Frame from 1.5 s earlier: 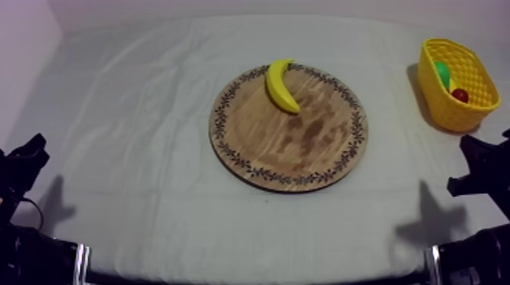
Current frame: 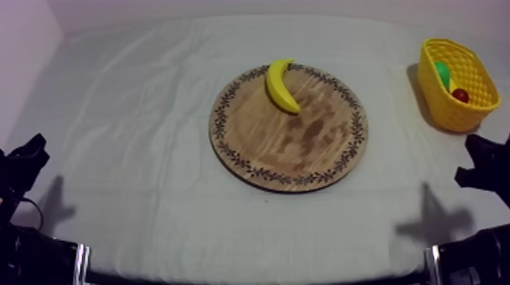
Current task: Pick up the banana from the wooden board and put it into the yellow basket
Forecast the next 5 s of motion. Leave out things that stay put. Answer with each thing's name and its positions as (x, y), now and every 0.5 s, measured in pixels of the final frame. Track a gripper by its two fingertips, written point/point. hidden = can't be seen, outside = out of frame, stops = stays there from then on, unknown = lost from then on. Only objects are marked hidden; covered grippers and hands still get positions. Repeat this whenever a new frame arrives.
yellow banana: (279, 87) (279, 87) (279, 87) (279, 87) (279, 87) (279, 87) (279, 87) (280, 88) (286, 83) (308, 52) (405, 38)
robot's right gripper: (476, 146)/(477, 146) (485, 62)/(486, 62) (409, 9)/(409, 9) (321, 25)/(322, 25) (289, 57)/(304, 51) (265, 74)/(311, 53) (266, 76)/(307, 57) (267, 84)/(301, 67) (272, 86)/(290, 76) (284, 54)/(303, 44) (385, 27)/(406, 19)

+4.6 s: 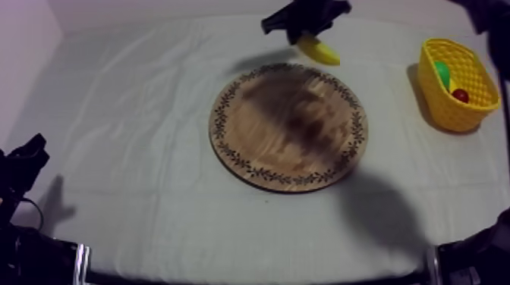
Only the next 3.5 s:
yellow banana: (312, 45) (429, 36) (472, 58) (454, 77) (449, 84) stops
robot's right gripper: (296, 44)/(316, 34) (409, 28)/(430, 21) (474, 48)/(493, 47) (450, 72)/(469, 72) (464, 53)/(472, 53) (469, 50)/(470, 50) (478, 119)/(479, 119) (475, 148)/(475, 148)

